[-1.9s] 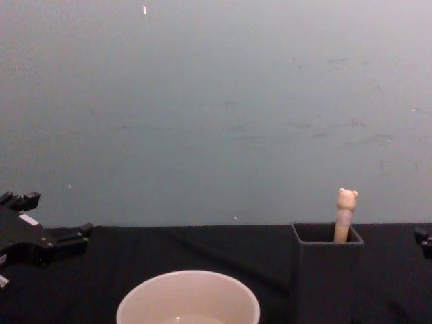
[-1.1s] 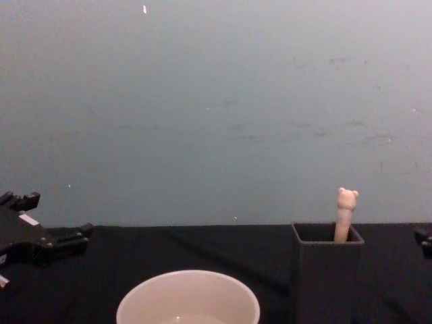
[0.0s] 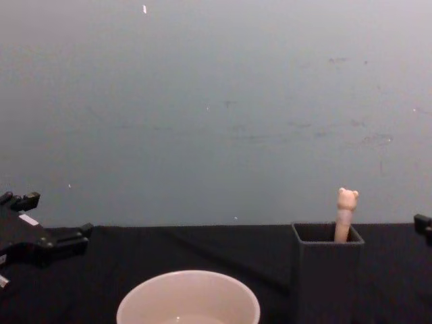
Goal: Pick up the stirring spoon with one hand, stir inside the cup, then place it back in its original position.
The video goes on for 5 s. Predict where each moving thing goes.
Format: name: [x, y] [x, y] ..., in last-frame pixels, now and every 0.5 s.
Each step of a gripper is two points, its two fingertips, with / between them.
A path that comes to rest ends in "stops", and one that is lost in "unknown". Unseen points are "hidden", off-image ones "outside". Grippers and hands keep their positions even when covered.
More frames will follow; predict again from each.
spoon with bear-shaped handle: [336, 261] [336, 261] [336, 261] [336, 261] [336, 261] [337, 261] [338, 260] [345, 259] [346, 259] [342, 258] [334, 238]
robot's right gripper: [421, 223]/outside [396, 234]/outside [356, 219]/[398, 201] [333, 215]/[375, 200] [326, 212]/[368, 199] [326, 211]/[368, 199] [333, 208]/[359, 200] [344, 206]/[353, 203] [344, 206]/[353, 203] [338, 204]/[348, 201] [337, 177]/[346, 176]

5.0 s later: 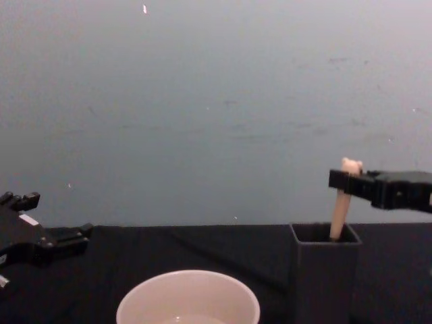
spoon with bear-shaped handle: [334, 238] [314, 200] [294, 163] [249, 162] [221, 234] [212, 275] [184, 278] [174, 269] [210, 272] [208, 295] [178, 292]
robot's right gripper: [337, 177]/[346, 176] [350, 114]/[360, 114] [341, 65]/[351, 66] [261, 94]/[270, 95] [222, 165]/[231, 162] [205, 213]/[214, 207] [170, 232]/[181, 225] [161, 212]/[172, 206] [200, 211]/[210, 205] [206, 238]/[216, 230] [169, 234]/[180, 227]

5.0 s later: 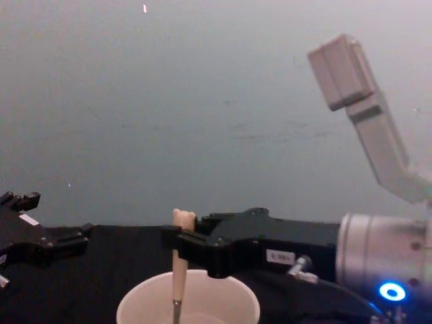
spoon with bear-shaped handle: [178, 292] [196, 274] [218, 272] [226, 277] [195, 286] [197, 270] [210, 260] [214, 279] [184, 285] [190, 282] [206, 278]
robot's right gripper: [169, 234]/[180, 227] [186, 219]/[197, 213] [217, 217]/[227, 212] [225, 217]/[235, 211] [182, 226]/[193, 220] [174, 207]/[185, 202] [206, 202]/[216, 197] [214, 216]/[225, 211] [177, 227]/[189, 221] [173, 215]/[184, 211] [200, 212]/[211, 207]

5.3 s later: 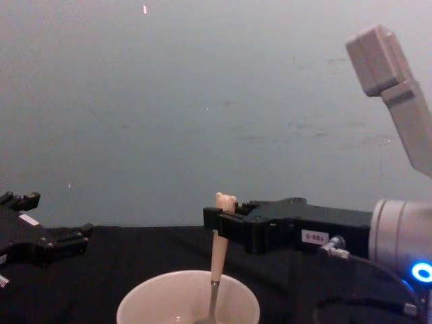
spoon with bear-shaped handle: [215, 275] [201, 273] [210, 252] [231, 198] [273, 161] [318, 138] [344, 155] [342, 194] [339, 216] [336, 239] [333, 257]
robot's right gripper: [211, 216]/[222, 212] [197, 212]/[208, 208] [209, 190]/[220, 186] [236, 130]/[247, 130] [282, 83]/[293, 85] [336, 74]/[346, 76] [359, 92]/[368, 93] [351, 135]/[361, 136] [342, 175]/[352, 175] [340, 192]/[350, 192] [338, 202]/[348, 201]

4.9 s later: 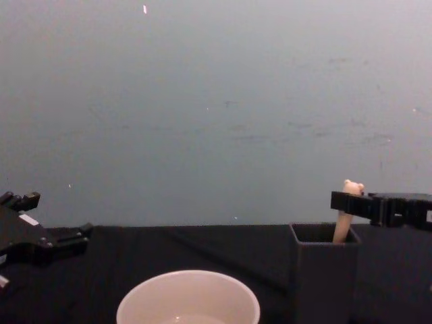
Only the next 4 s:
robot's right gripper: [338, 201]/[348, 200] [338, 204]/[348, 202] [334, 203]/[349, 201] [323, 204]/[357, 200] [347, 134]/[398, 130] [383, 213]/outside [383, 252]/outside [383, 249]/outside [383, 248]/outside

